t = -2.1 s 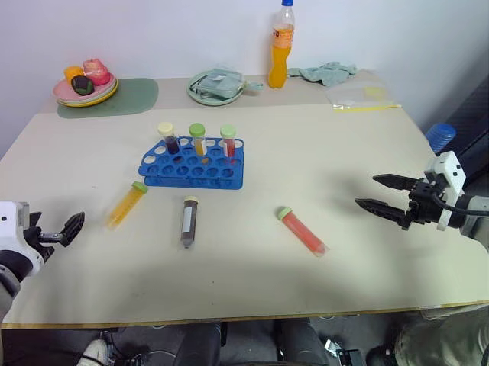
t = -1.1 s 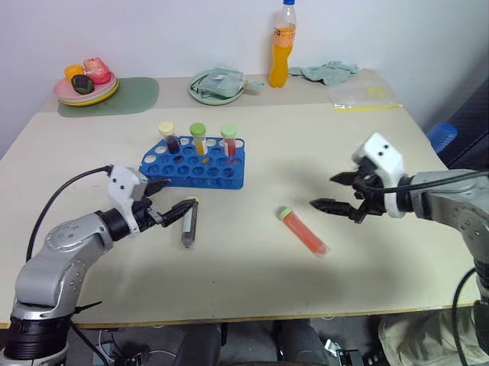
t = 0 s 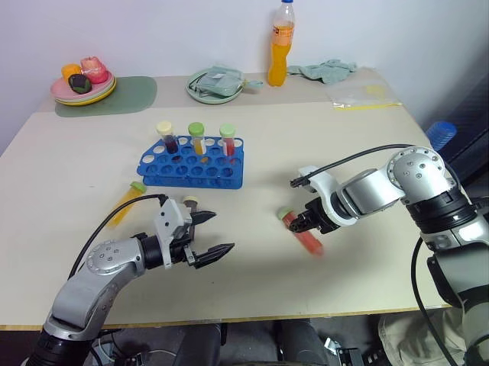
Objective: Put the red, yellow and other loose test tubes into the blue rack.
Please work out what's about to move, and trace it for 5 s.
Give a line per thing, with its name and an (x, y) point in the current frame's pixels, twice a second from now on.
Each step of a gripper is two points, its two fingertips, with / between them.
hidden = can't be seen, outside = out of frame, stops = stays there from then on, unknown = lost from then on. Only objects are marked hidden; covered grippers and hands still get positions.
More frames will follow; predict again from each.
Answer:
red test tube with light green cap: (302, 232) (258, 178) (215, 142) (217, 151) (216, 156) (219, 164) (219, 164) (221, 163) (219, 164) (230, 162) (228, 162)
yellow test tube with green cap: (126, 205) (126, 205) (121, 207) (118, 207) (118, 207) (118, 207) (118, 207) (120, 206) (83, 184) (161, 135) (190, 142)
left gripper: (216, 213)/(235, 244) (180, 189)/(206, 208) (128, 175)/(160, 184) (152, 191)/(181, 204) (160, 203)/(185, 218) (157, 200)/(183, 213) (120, 186)/(137, 187) (116, 194)/(132, 207) (84, 175)/(95, 181) (150, 126)/(169, 128) (179, 136)/(197, 135)
right gripper: (303, 216)/(290, 228) (262, 165)/(248, 177) (219, 131)/(204, 136) (223, 141)/(208, 147) (222, 147)/(207, 152) (230, 126)/(201, 145) (259, 149)/(239, 178) (249, 192)/(239, 229) (248, 195)/(236, 231) (250, 189)/(236, 222) (254, 189)/(238, 220)

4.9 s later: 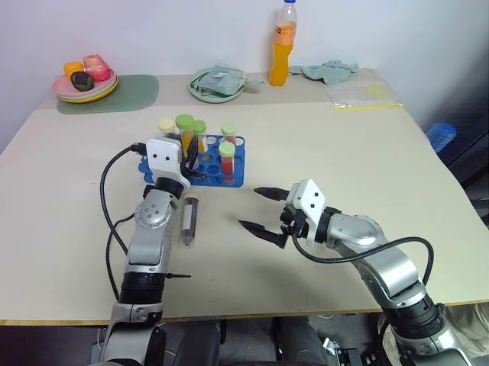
yellow test tube with green cap: (189, 142) (195, 145) (196, 160) stops
dark brown test tube with cream cap: (189, 220) (189, 220) (189, 220) (189, 220) (186, 220) (151, 220) (137, 241) (134, 238) (119, 156) (155, 131) (162, 145)
left gripper: (178, 136)/(196, 135) (185, 139)/(204, 138) (179, 149)/(213, 152) (175, 175)/(206, 180) (178, 205)/(194, 210) (149, 207)/(162, 216) (131, 229)/(148, 240) (129, 230)/(143, 239) (111, 148)/(130, 153) (146, 125)/(163, 125) (153, 139)/(169, 138)
right gripper: (254, 189)/(238, 220) (254, 189)/(238, 220) (254, 190)/(238, 222) (272, 185)/(260, 217) (264, 188)/(253, 221) (260, 192)/(249, 225) (256, 191)/(244, 225) (255, 192)/(244, 225) (252, 186)/(240, 220) (245, 185)/(234, 219) (248, 186)/(235, 219)

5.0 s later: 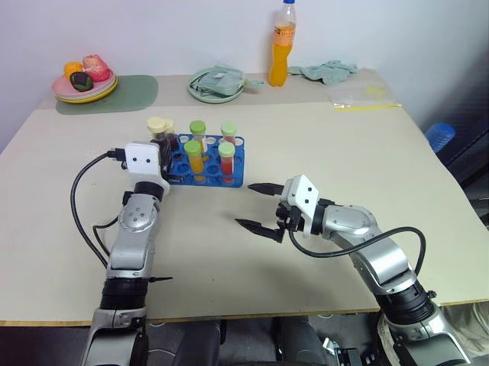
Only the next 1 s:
dark brown test tube with cream cap: (162, 145) (167, 149) (163, 159)
left gripper: (153, 139)/(169, 138) (157, 143)/(173, 144) (109, 136)/(140, 138)
right gripper: (248, 186)/(235, 219) (248, 186)/(235, 219) (264, 175)/(251, 207)

